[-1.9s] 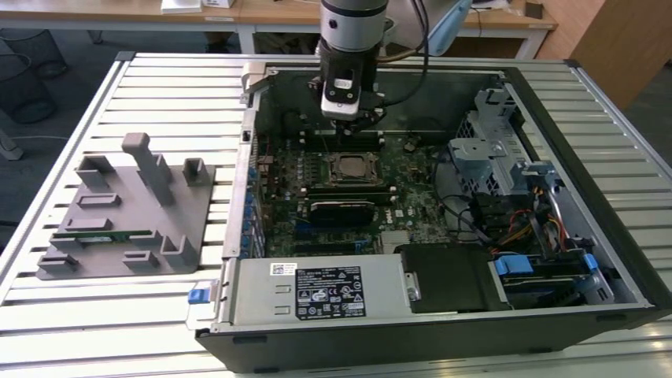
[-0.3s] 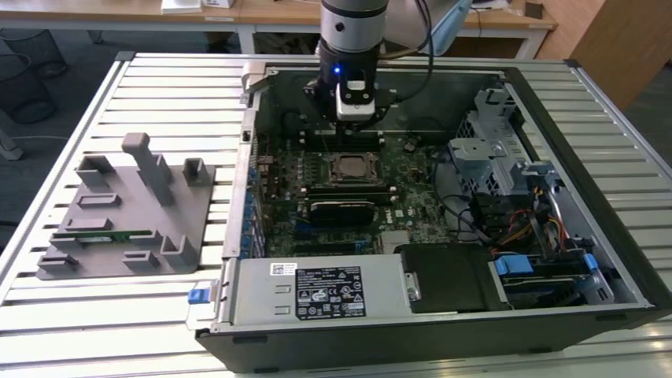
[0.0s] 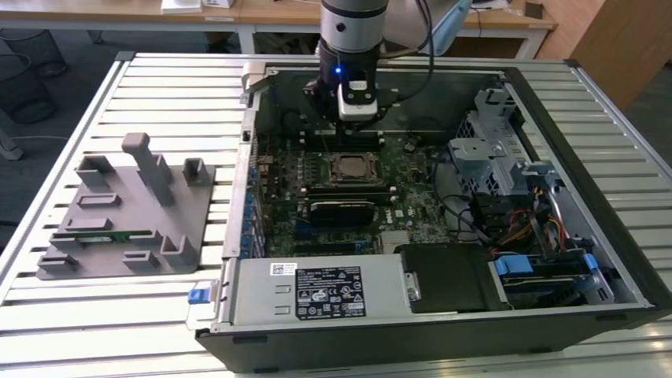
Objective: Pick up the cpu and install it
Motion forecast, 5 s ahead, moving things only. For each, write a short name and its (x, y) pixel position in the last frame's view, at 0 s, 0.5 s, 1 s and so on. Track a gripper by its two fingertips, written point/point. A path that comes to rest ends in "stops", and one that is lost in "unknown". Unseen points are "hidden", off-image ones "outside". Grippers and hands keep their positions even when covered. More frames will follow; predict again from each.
gripper: (341, 147)/(341, 147) (341, 147)/(341, 147) (341, 147)/(340, 147) (340, 147)/(340, 147) (340, 147)/(340, 147) (340, 148)/(339, 148) (339, 148)/(339, 148) (338, 148)/(338, 148) (329, 149)/(329, 149) (326, 149)/(325, 149) (317, 149)/(317, 149)

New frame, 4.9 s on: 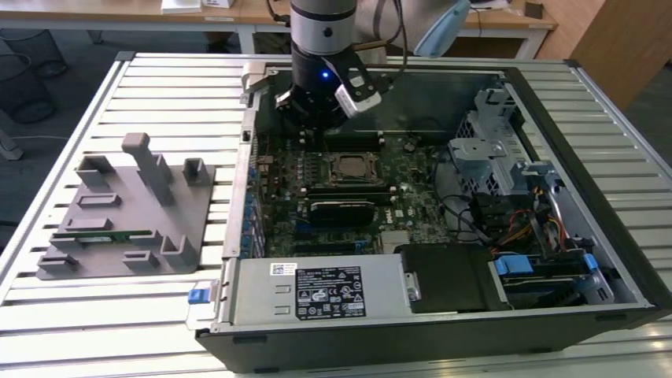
thin metal CPU socket lever: (326, 145) (326, 144) (326, 144) (326, 143) (327, 143) (328, 142) (329, 141) (330, 141) (331, 141) (336, 141) (342, 142)
gripper: (319, 149)/(319, 149) (315, 146)/(315, 146) (314, 140)/(314, 140) (316, 139)/(316, 139) (320, 139)/(320, 139) (322, 139)/(322, 139) (323, 139)/(323, 139) (324, 139)/(324, 139) (325, 139)/(325, 139) stops

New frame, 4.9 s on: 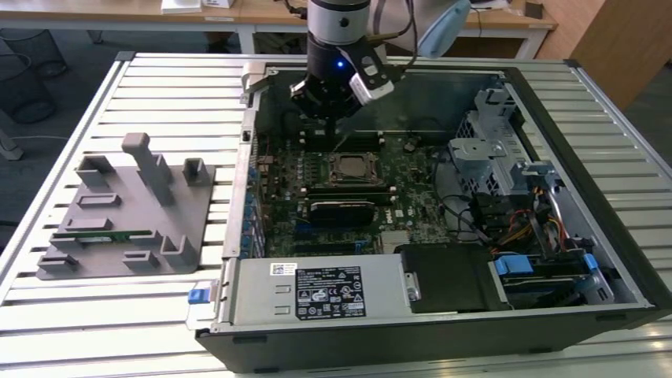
gripper: (329, 139)/(328, 139) (335, 139)/(335, 139) (336, 139)/(336, 140) (340, 141)/(340, 141) (347, 143)/(346, 143) (348, 144)/(348, 144) (350, 143)/(349, 143) (351, 144)/(350, 144) (352, 146)/(351, 146) stops

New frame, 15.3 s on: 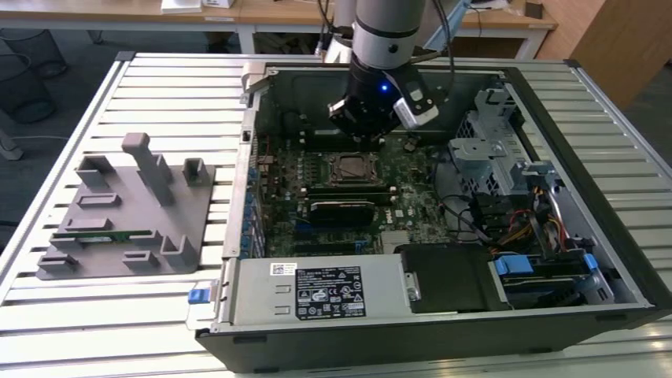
gripper: (362, 154)/(361, 154) (363, 162)/(363, 162) (363, 169)/(363, 170) (362, 176)/(362, 176) (357, 178)/(357, 178) (353, 179)/(353, 179) (351, 180)/(351, 180) (349, 181)/(348, 181) (348, 182)/(347, 182) (346, 185)/(345, 185) (342, 186)/(342, 186)

